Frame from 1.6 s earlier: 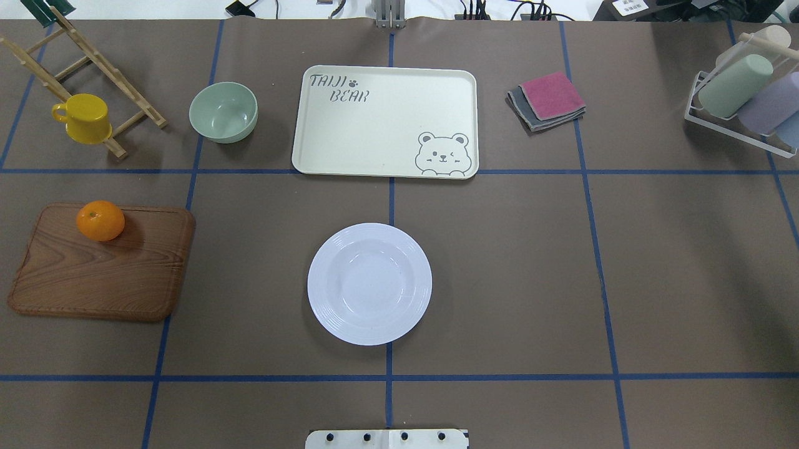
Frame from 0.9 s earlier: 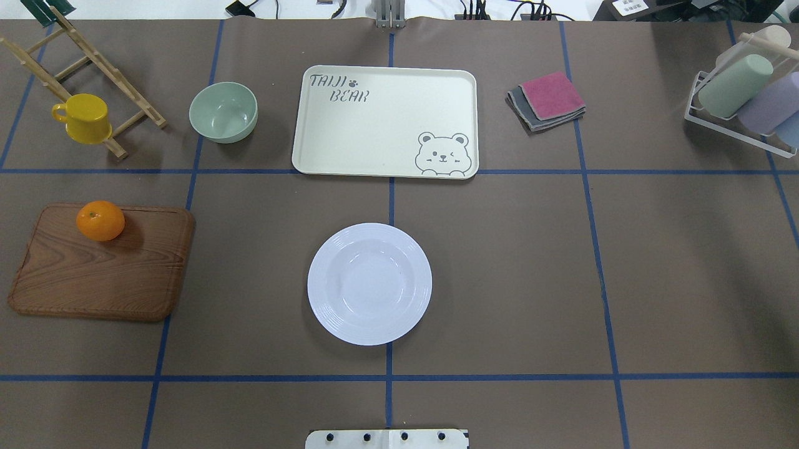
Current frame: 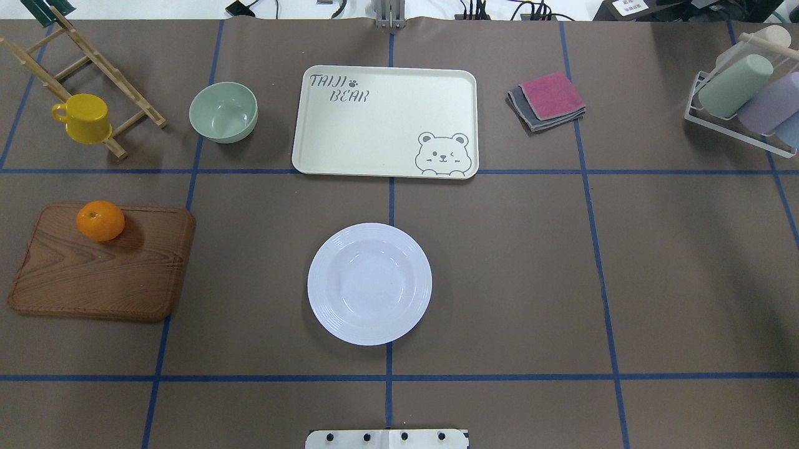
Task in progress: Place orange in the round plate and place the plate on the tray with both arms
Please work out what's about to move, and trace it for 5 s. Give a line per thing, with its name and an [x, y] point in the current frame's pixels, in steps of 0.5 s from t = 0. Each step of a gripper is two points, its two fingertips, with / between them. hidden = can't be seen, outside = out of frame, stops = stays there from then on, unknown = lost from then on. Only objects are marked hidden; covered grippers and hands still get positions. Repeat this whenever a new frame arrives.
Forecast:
orange: [100, 221] [100, 221] [100, 221] [100, 221] [100, 221] [100, 221] [100, 221] [100, 221] [100, 221] [101, 221] [145, 212]
robot's left gripper: outside outside outside [47, 174]/[85, 204] [75, 180]/[110, 209] [77, 186]/[110, 214] [85, 197]/[116, 225] [85, 201]/[116, 229] [87, 206]/[118, 233] [89, 211]/[119, 238] [127, 210]/[154, 227]
robot's right gripper: outside outside outside outside outside outside outside outside outside outside [790, 183]/outside

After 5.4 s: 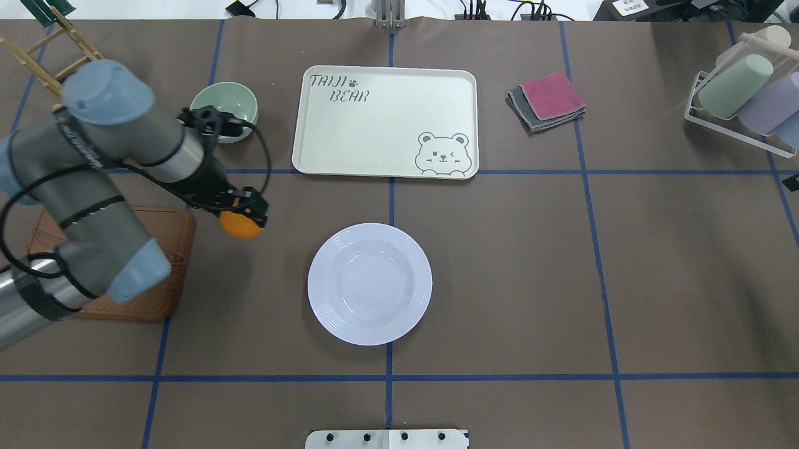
orange: [242, 218] [335, 253] [364, 280] [365, 283] stops
robot's left gripper: [227, 215]/[260, 222] [332, 254]/[371, 262] [348, 280]/[385, 290] [351, 282]/[387, 293] [346, 278]/[391, 291] [321, 266]/[367, 280] [225, 219]/[267, 239] [127, 180]/[162, 205] [109, 174]/[143, 199] stops
robot's right gripper: [790, 184]/outside [790, 184]/outside [790, 185]/outside [789, 186]/outside [788, 186]/outside [766, 181]/[797, 154] [654, 201]/[691, 179] [475, 251]/[519, 235] [412, 249]/[451, 250] [412, 239]/[443, 250] [413, 233]/[437, 249]

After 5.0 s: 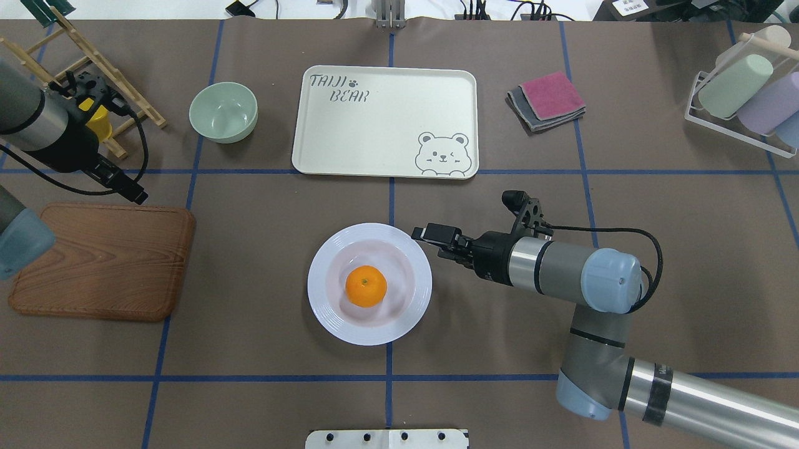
orange: [366, 287] [366, 287] [366, 287] [366, 287] [365, 286] [362, 279] [354, 247] [350, 196] [364, 124] [380, 85] [380, 87]
white round plate: [370, 283] [370, 283] [370, 283] [370, 283] [369, 283] [367, 278] [364, 254] [363, 210] [372, 138] [383, 97] [385, 99]
robot's right gripper: [414, 233]/[438, 249] [420, 239]/[440, 257] [426, 249]/[445, 269] [418, 260]/[437, 279] [412, 264]/[425, 277] [412, 269]/[416, 273] [410, 257]/[411, 258] [413, 216]/[414, 217] [416, 147]/[416, 149] [418, 110]/[418, 112] [417, 112]/[418, 121]

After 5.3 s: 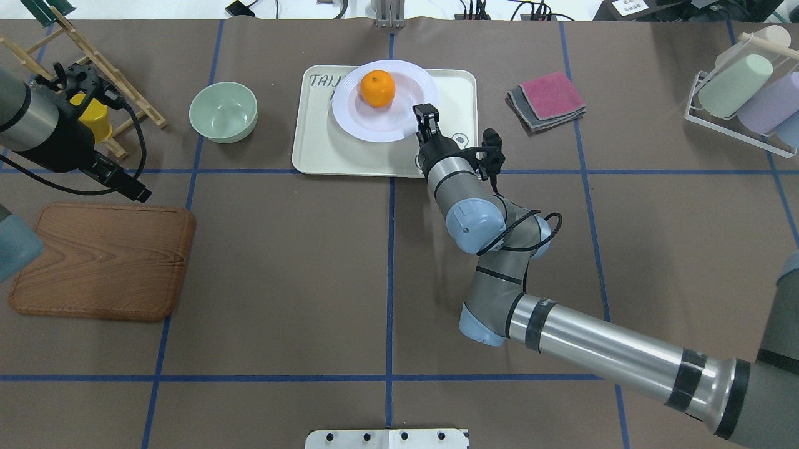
robot's left gripper: [109, 172]/[146, 197] [111, 171]/[148, 195] [108, 170]/[145, 195] [69, 153]/[106, 180] [15, 145]/[50, 177] outside outside outside outside stops
robot's right gripper: [417, 108]/[420, 126] [431, 113]/[436, 153] [433, 153]/[455, 182] [531, 169]/[565, 172] [643, 179]/[676, 159] [785, 181]/outside outside outside outside outside outside

